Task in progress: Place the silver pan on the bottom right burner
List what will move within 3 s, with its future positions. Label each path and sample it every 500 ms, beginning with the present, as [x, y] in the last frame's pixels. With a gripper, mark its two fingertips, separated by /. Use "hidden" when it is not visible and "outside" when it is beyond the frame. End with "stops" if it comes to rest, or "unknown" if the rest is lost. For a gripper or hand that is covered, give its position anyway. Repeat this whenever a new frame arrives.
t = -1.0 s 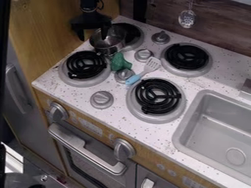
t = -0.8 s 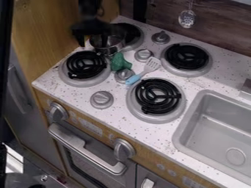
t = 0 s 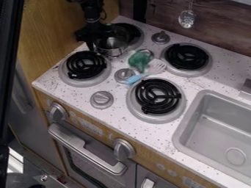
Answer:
silver pan: [111, 42] [119, 44] [125, 34] [142, 59] [153, 79] [154, 86] [154, 86]
black robot gripper: [92, 51]/[104, 47] [100, 53]/[106, 51] [105, 45]/[111, 44] [120, 67]/[126, 66] [129, 84]/[136, 83] [129, 90]/[140, 89] [127, 85]/[147, 84]

